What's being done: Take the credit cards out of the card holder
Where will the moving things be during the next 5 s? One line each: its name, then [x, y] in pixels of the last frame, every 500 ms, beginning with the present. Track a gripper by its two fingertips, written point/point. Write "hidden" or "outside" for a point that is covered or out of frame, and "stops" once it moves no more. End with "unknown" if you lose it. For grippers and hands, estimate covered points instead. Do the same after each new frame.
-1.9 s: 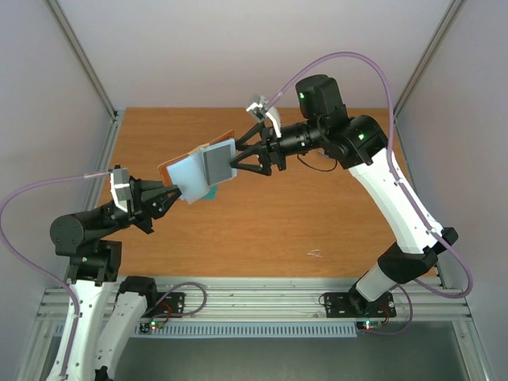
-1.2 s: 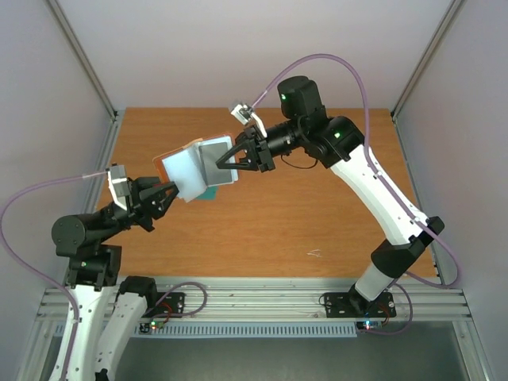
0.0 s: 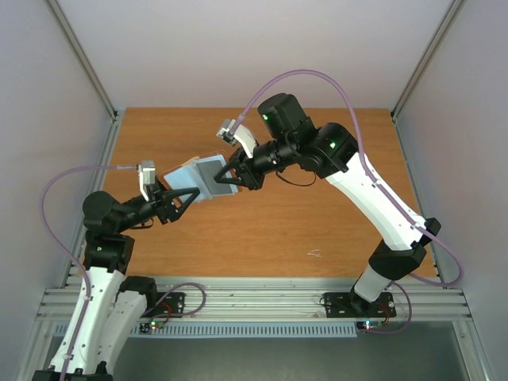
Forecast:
brown card holder with clear sleeves: [202, 178] [199, 174] [197, 174] [196, 173] [196, 173] [194, 172] [192, 170] [192, 170] [198, 169] [205, 166] [199, 171]
black VIP card: [214, 177] [212, 170] [210, 169] [210, 169] [206, 172] [194, 178] [195, 180] [190, 180] [197, 176] [203, 171] [196, 178]
robot's right gripper: [217, 179]/[217, 176] [230, 178]/[235, 160] [220, 179]/[221, 165] [219, 176]/[223, 159] [214, 181]/[215, 169] [195, 194]/[196, 180] [205, 182]/[207, 168] [200, 183]/[201, 171] [204, 185]/[204, 184] [218, 173]/[218, 172] [204, 189]/[204, 180]

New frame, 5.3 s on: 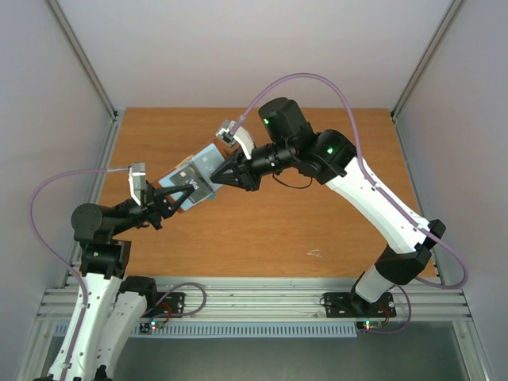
brown card holder with clear sleeves: [194, 175] [194, 175] [194, 176] [196, 175] [198, 175] [194, 173] [187, 169] [177, 172] [165, 180] stops
black VIP card: [190, 183] [190, 183] [191, 182] [197, 178] [203, 175] [218, 167] [241, 156] [249, 165] [245, 191] [243, 199] [242, 200]
robot's left gripper: [192, 185]/[192, 186] [192, 184]/[192, 185] [192, 183]/[192, 185] [192, 182]/[193, 184] [193, 182]/[193, 183] [193, 182]/[193, 183] [192, 181]/[192, 182] [167, 185]/[168, 185] [162, 189]/[162, 189] stops
robot's right gripper: [212, 180]/[213, 176] [207, 181]/[207, 178] [205, 182]/[205, 181] [219, 175]/[219, 174] [225, 174]/[225, 173] [216, 178]/[216, 176] [222, 172]/[222, 171] [264, 182]/[264, 181] [251, 199]/[251, 198] [246, 195]/[246, 194] [249, 189]/[246, 180]

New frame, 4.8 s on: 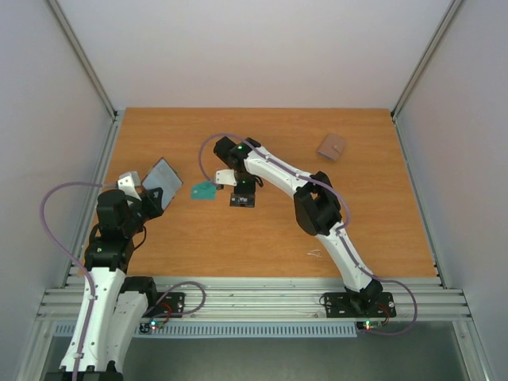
brown card holder with clear sleeves: [161, 183] [173, 179] [198, 181] [198, 182] [199, 184] [197, 182] [192, 180] [184, 177] [184, 179] [185, 179] [186, 175]
robot's left gripper: [159, 190]/[159, 190] [171, 185]/[171, 185] [190, 187]/[190, 187] [192, 191]/[192, 192] [192, 192]/[193, 193] [192, 192]/[193, 193] [190, 186]/[191, 188] [184, 175]/[195, 195] [189, 183]/[189, 183] stops
robot's right gripper: [247, 192]/[245, 187] [245, 170]/[246, 155] [226, 181]/[230, 145] [227, 186]/[228, 158] [233, 182]/[234, 158] [221, 185]/[221, 165] [210, 183]/[209, 181] [200, 178]/[201, 175] [198, 182]/[199, 179] [215, 182]/[217, 163] [219, 176]/[221, 163]

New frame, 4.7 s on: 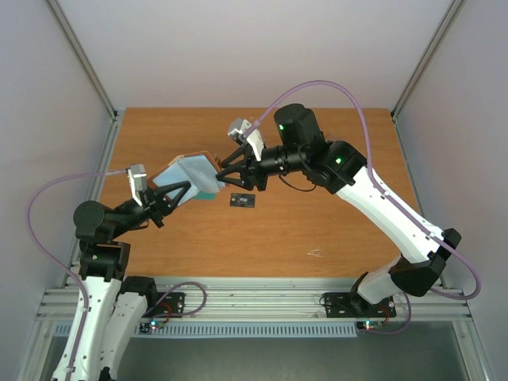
brown card holder with clear sleeves: [187, 176] [185, 173] [187, 171] [191, 170] [197, 172] [190, 171] [182, 173] [188, 175] [198, 177] stops
black VIP card: hidden hidden hidden [194, 177] [199, 179] [189, 176] [175, 178] [182, 182] [195, 186] stops
robot's left gripper: [188, 181]/[189, 182] [186, 179]/[187, 180] [188, 181]/[189, 182] [189, 180]/[196, 198] [189, 177]/[195, 192] [189, 177]/[190, 178] [176, 173]/[177, 173] [186, 187]/[187, 187] [194, 190]/[195, 191] stops
robot's right gripper: [219, 179]/[220, 164] [214, 174]/[217, 158] [194, 186]/[195, 173] [208, 174]/[208, 170] [215, 176]/[216, 173] [207, 177]/[207, 172] [238, 158]/[244, 143] [189, 188]/[190, 176] [204, 180]/[204, 169] [204, 179]/[204, 179] [206, 181]/[205, 177]

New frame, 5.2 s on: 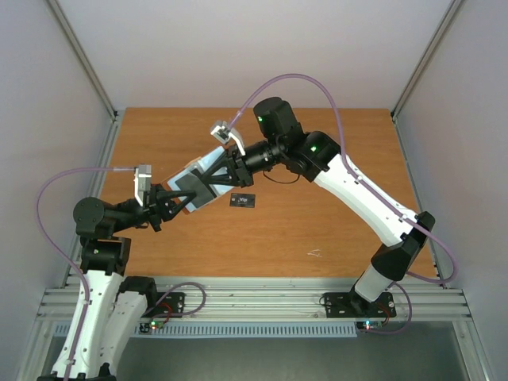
brown card holder with clear sleeves: [200, 179] [204, 183] [200, 181] [192, 177] [169, 173] [164, 172] [177, 173] [199, 180] [200, 184] [201, 185] [222, 198]
black VIP card: [196, 188] [204, 184] [222, 173] [240, 173] [245, 199] hidden hidden [245, 201] stops
robot's left gripper: [194, 191]/[195, 192] [194, 188]/[195, 194] [194, 190]/[194, 190] [189, 181]/[189, 181] [163, 181]/[164, 181] [159, 181]/[159, 180] [171, 179]/[172, 180] [189, 187]/[189, 187] [190, 188]/[190, 189] [193, 189]/[193, 190] [184, 187]/[191, 190]
robot's right gripper: [203, 181]/[203, 178] [210, 178]/[209, 177] [223, 168]/[223, 167] [256, 151]/[257, 150] [242, 179]/[242, 178] [239, 197]/[238, 196] [243, 202]/[243, 181] [235, 177]/[238, 154] [220, 186]/[221, 165] [201, 186]/[205, 169] [227, 192]/[228, 190]

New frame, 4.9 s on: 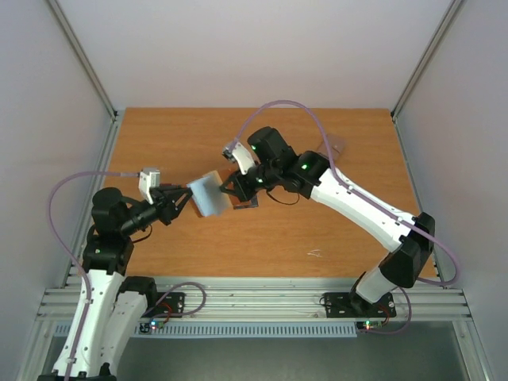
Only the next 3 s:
brown card holder with clear sleeves: [216, 192] [267, 230] [326, 220] [380, 207] [387, 208] stops
robot's left gripper: [186, 187]/[192, 190] [167, 193]/[183, 193] [144, 196]/[172, 190] [129, 198]/[158, 189] [123, 199]/[153, 191] [125, 197]/[154, 188] [140, 180]/[168, 176]
robot's right gripper: [222, 188]/[223, 187] [266, 236]/[267, 236] [319, 196]/[346, 201] [338, 185]/[368, 187] [343, 184]/[375, 180] [340, 178]/[370, 174] [334, 181]/[362, 175]

